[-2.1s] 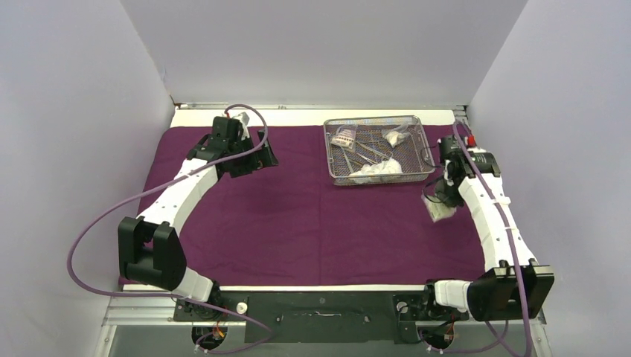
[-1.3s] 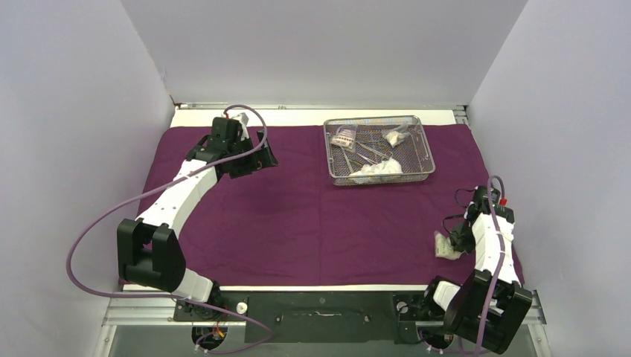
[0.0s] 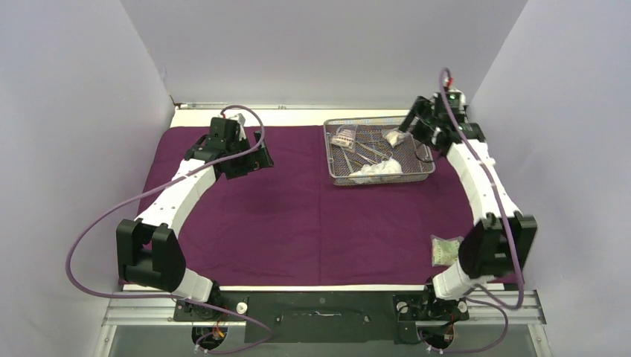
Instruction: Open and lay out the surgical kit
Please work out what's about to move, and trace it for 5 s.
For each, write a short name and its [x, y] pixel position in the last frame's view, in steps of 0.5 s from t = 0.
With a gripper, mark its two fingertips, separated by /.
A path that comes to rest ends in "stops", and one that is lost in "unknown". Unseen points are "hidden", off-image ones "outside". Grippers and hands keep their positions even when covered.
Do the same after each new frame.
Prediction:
clear pouch with white contents: [396, 136] [396, 136] [396, 137] [396, 135] [397, 125] [417, 163] [419, 216] [416, 234] [416, 240] [416, 247] [416, 250]
robot's left gripper: [249, 175]/[273, 167] [246, 167]/[270, 158] [246, 166]/[270, 157] [245, 166]/[268, 157] [242, 169]/[266, 160] [244, 173]/[267, 163] [244, 174]/[267, 164] [241, 174]/[265, 164] [238, 175]/[262, 165] stops
robot's right gripper: [403, 131]/[421, 141] [392, 131]/[407, 141] [392, 139]/[399, 143] [398, 140]/[398, 140] [400, 131]/[401, 131] [424, 179]/[424, 179] [420, 229]/[420, 229] [417, 244]/[417, 244] [421, 228]/[434, 241] [402, 161]/[421, 175] [356, 129]/[374, 137]

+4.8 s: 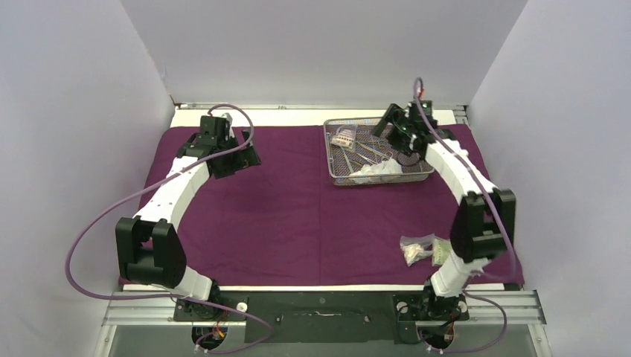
clear pouch with printed packets: [344, 138] [344, 138] [345, 136] [353, 127] [362, 128] [384, 182] [392, 245] [391, 255] [391, 255] [392, 255] [398, 254]
robot's right gripper: [372, 135]/[390, 147] [348, 135]/[360, 139] [348, 135]/[352, 136] [352, 130]/[352, 130] [371, 120]/[371, 120] [392, 180]/[392, 180] [398, 244]/[398, 244] [392, 247]/[400, 250] [392, 236]/[401, 239] [388, 258]/[395, 261] [402, 252]/[410, 256]

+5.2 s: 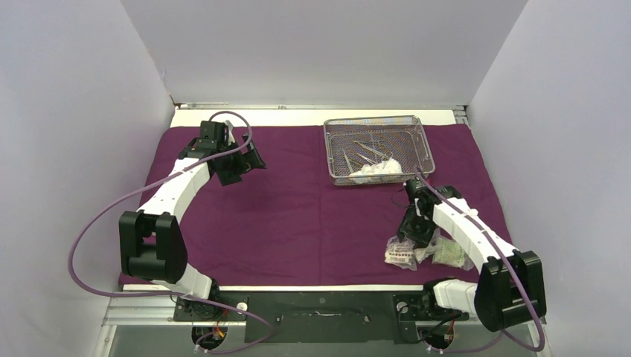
large white gauze wad: [375, 171] [375, 171] [375, 171] [375, 171] [374, 170] [374, 163] [365, 157] [345, 187] [336, 233] [348, 245] [351, 245]
robot's left gripper: [243, 181]/[265, 169] [241, 180]/[263, 169] [229, 168]/[253, 159] [231, 169]/[254, 159] [231, 167]/[254, 157] [231, 167]/[254, 157] [233, 168]/[256, 157] [238, 176]/[260, 164] [239, 184]/[260, 171] stops
robot's right gripper: [402, 243]/[411, 248] [383, 171]/[402, 179] [371, 153]/[389, 153] [369, 172]/[383, 170] [377, 173]/[377, 173] [379, 158]/[379, 158] [371, 144]/[371, 144] [349, 182]/[350, 182] [338, 234]/[338, 234] [354, 247]/[355, 247] [345, 235]/[354, 234]

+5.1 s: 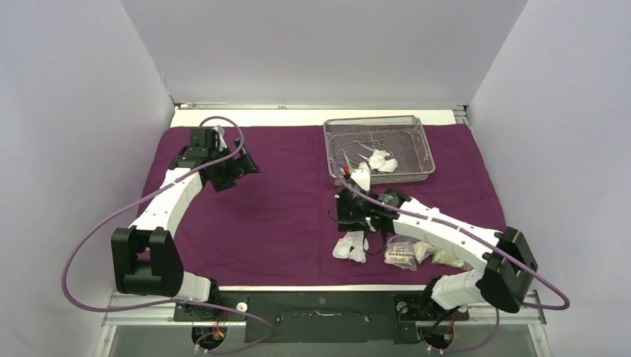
long white gauze piece: [379, 160] [379, 160] [379, 160] [379, 160] [379, 157] [376, 143] [341, 212] [331, 243] stops
robot's left gripper: [238, 186]/[259, 174] [233, 185]/[256, 173] [230, 177]/[253, 165] [226, 175]/[250, 163] [227, 176]/[250, 164] [229, 176]/[252, 164] [232, 187]/[255, 174] stops
robot's right gripper: [343, 227]/[353, 226] [370, 157]/[386, 161] [370, 154]/[385, 157] [374, 157]/[385, 160] [380, 157]/[380, 157] [382, 137]/[382, 137] [337, 224]/[337, 223] [330, 244]/[331, 244] [322, 215]/[333, 211] [360, 154]/[374, 155] [358, 171]/[368, 171]

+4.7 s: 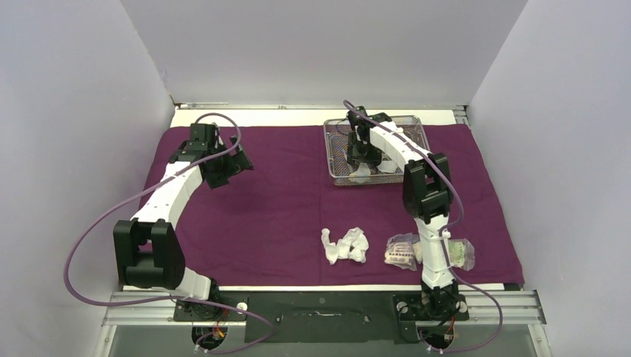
small white gauze piece: [360, 173] [361, 174] [370, 166] [393, 164] [392, 165] [391, 166] [393, 153] [356, 163] [328, 224] [315, 253] [316, 254]
small white gauze piece: [388, 166] [388, 166] [388, 166] [388, 166] [388, 166] [388, 166] [391, 155] [355, 165] [326, 225] [313, 255] [314, 258]
robot's left gripper: [230, 184]/[253, 171] [231, 185]/[253, 172] [231, 184]/[253, 171] [231, 184]/[253, 171] [231, 183]/[253, 170] [231, 183]/[253, 170] [231, 183]/[253, 170] [230, 187]/[253, 175] [230, 204]/[252, 191] stops
robot's right gripper: [356, 167]/[369, 167] [364, 173]/[365, 173] [373, 162]/[373, 162] [395, 158]/[398, 159] [387, 161]/[400, 163] [389, 165]/[393, 165] [397, 154]/[397, 154] [361, 162]/[361, 162] [317, 238]/[317, 238] [316, 254]/[317, 254] [308, 238]/[320, 234]

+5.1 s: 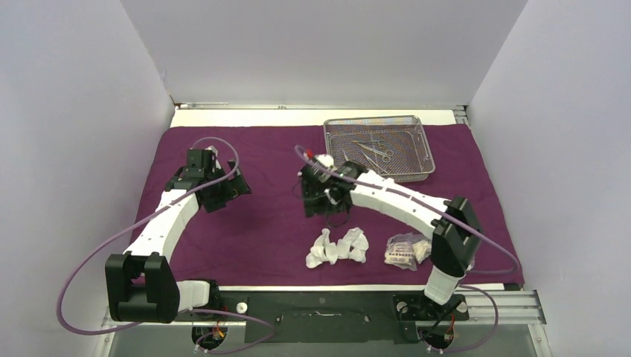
slim metal scalpel handle: [348, 163] hidden [348, 163] [348, 163] [350, 162] [357, 159] [339, 145] [319, 131] [300, 122] [284, 128] [284, 130]
robot's left gripper: [227, 206]/[250, 194] [223, 192]/[246, 180] [225, 170]/[247, 156] [227, 168]/[249, 154] [227, 169]/[248, 155] [227, 170]/[248, 155] [227, 170]/[249, 156] [243, 160]/[262, 148] [269, 140]/[280, 134] [279, 146]/[282, 141] [275, 145]/[278, 134]
robot's right gripper: [312, 218]/[327, 215] [356, 152]/[369, 153] [359, 162]/[367, 160] [354, 165]/[360, 162] [354, 165]/[355, 164] [357, 160]/[358, 160] [361, 141]/[361, 140] [344, 119]/[344, 119] [292, 120]/[292, 120] [285, 126]/[285, 126] [284, 130]/[284, 130]

